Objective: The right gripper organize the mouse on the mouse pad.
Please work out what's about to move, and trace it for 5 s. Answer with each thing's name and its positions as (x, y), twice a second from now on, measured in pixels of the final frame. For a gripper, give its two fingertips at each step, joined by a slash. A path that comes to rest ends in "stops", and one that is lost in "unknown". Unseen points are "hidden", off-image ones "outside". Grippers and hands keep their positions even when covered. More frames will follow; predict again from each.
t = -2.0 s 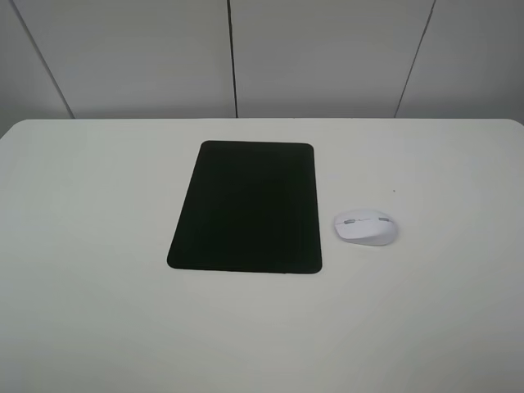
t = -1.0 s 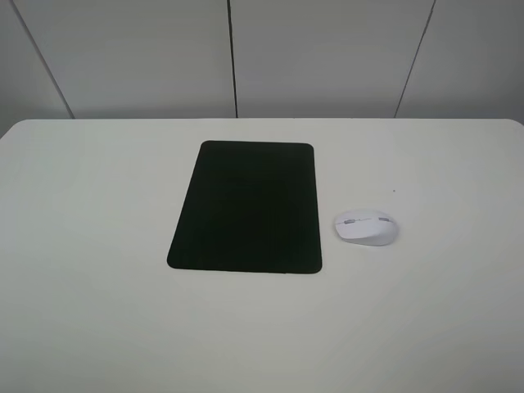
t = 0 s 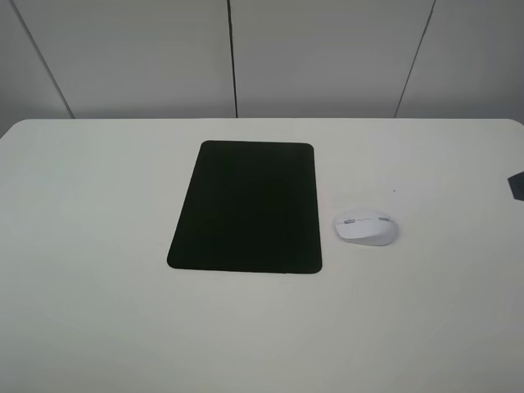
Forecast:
white computer mouse: (366, 227) (366, 227) (366, 227) (366, 227) (366, 227) (366, 227) (366, 227) (365, 229) (365, 229) (357, 202) (322, 187)
right gripper: outside outside (410, 223)/(403, 184) (388, 237)/(382, 197) (381, 245)/(375, 204) (377, 250)/(373, 208) (377, 249)/(373, 211) (377, 245)/(373, 217) (377, 245)/(373, 217) (364, 219)/(370, 190) (317, 200)/(341, 181)

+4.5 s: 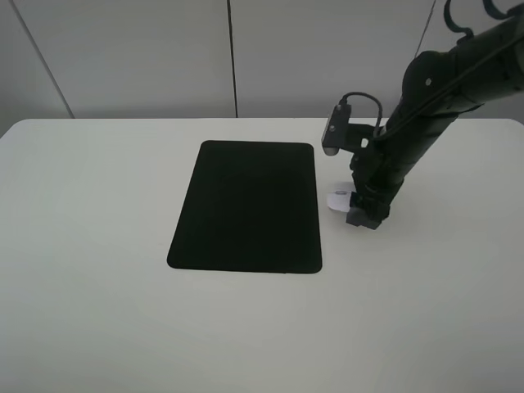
white computer mouse: (357, 201) (321, 187) (283, 187) (261, 186) stops
right gripper: (363, 218)/(370, 189) (315, 199)/(340, 181) (269, 192)/(301, 184) (243, 187)/(280, 185) (243, 186)/(280, 184) (237, 185)/(286, 183) (234, 174)/(292, 171) (233, 156)/(296, 153) (282, 153)/(340, 152) (365, 167)/(431, 166) outside

